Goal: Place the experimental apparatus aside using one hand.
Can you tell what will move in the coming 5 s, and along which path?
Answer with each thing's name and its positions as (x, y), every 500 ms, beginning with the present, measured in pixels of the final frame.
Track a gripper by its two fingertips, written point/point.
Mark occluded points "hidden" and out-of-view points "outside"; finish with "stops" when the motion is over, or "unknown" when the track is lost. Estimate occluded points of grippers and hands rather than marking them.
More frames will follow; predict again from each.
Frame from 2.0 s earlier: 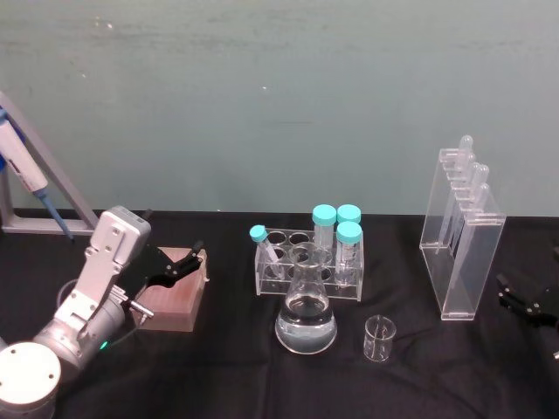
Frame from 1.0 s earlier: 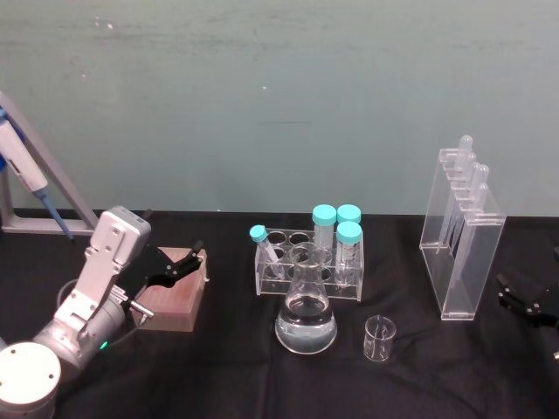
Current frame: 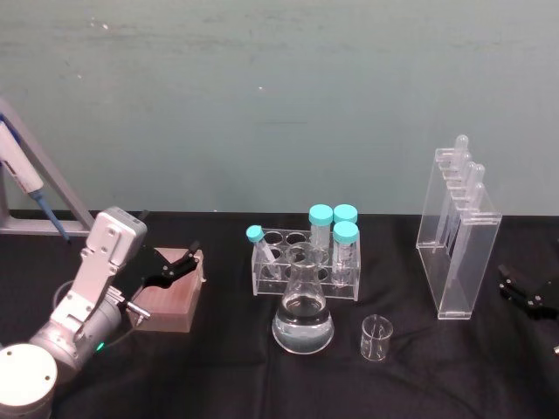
robot's right gripper: (509, 272)/outside (506, 269)/outside (485, 262)/(545, 238) (470, 248)/(530, 228) (460, 234)/(521, 219) (454, 223)/(515, 210) (452, 212)/(513, 201) (451, 208)/(511, 198) (446, 206)/(505, 196) stops

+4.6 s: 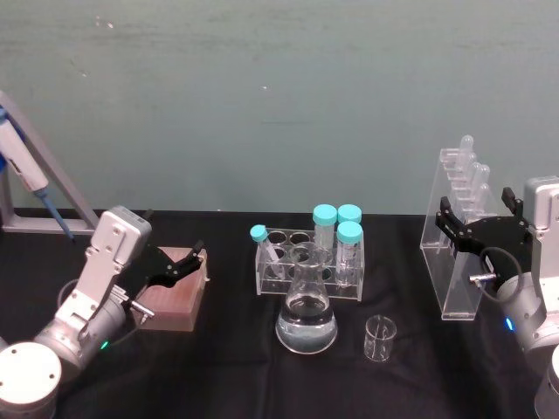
clear acrylic rack with droppers: (461, 231) (461, 230) (461, 229) (461, 228) (461, 228) (461, 228) (459, 228) (461, 227) (469, 224) (481, 221) (500, 219)
robot's right gripper: (447, 204)/(506, 195) (446, 203)/(505, 194) (447, 203)/(504, 194) (446, 203)/(504, 195) (446, 203)/(504, 195) (449, 201)/(501, 194) (457, 200)/(492, 195) (458, 199)/(492, 194) (464, 195)/(500, 190) (478, 190)/(514, 186) (501, 189)/(538, 186)

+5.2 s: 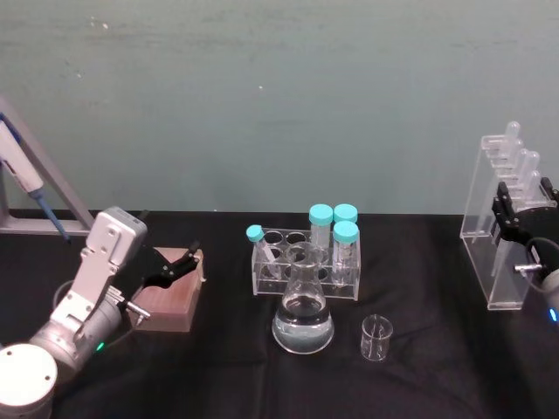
clear acrylic rack with droppers: (507, 219) (533, 220) (550, 221) (557, 221) (557, 223) (557, 227) (557, 230) stops
robot's right gripper: (510, 191)/(547, 187) (541, 192)/outside outside outside outside outside outside outside stops

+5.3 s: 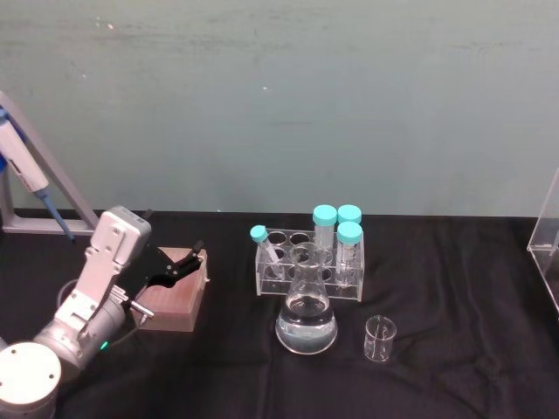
robot's right gripper: outside outside outside outside outside outside (507, 179)/outside (457, 211)/(508, 185) (428, 253)/(470, 223) (400, 285)/(435, 250) (382, 307)/(413, 267)

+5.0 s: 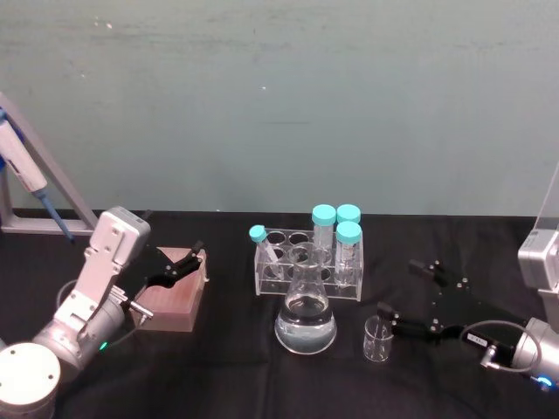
small glass beaker: (379, 339) (379, 339) (376, 338) (376, 338) (376, 338) (376, 338) (377, 338) (378, 338) (380, 335) (388, 322) (396, 308)
robot's right gripper: (382, 307)/(413, 267) (369, 329)/(396, 285) (360, 340)/(384, 296) (359, 336)/(382, 294) (358, 340)/(381, 298) (357, 345)/(379, 303) (356, 346)/(377, 304) (356, 344)/(377, 303) (356, 342)/(376, 305) (360, 333)/(371, 312) (364, 327)/(376, 306)

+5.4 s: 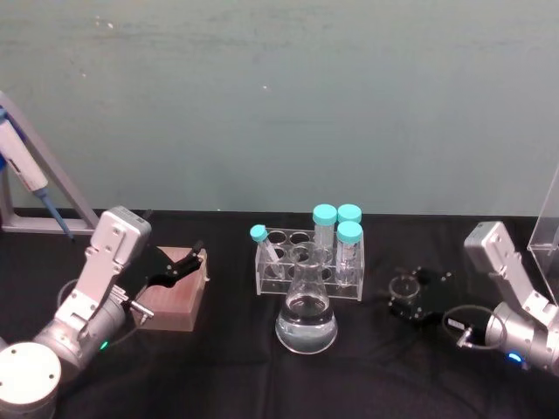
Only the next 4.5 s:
small glass beaker: (403, 298) (445, 247) (467, 232) (479, 233) (488, 237) (497, 241) (506, 245) (506, 249) stops
robot's right gripper: (384, 291)/(399, 274) (427, 236)/(447, 224) (453, 217)/(476, 208) (463, 217)/(487, 210) (474, 223)/(499, 218) (485, 226)/(511, 222) (496, 232)/(522, 227) (492, 234)/(517, 230) (492, 238)/(517, 234) (493, 240)/(518, 235)

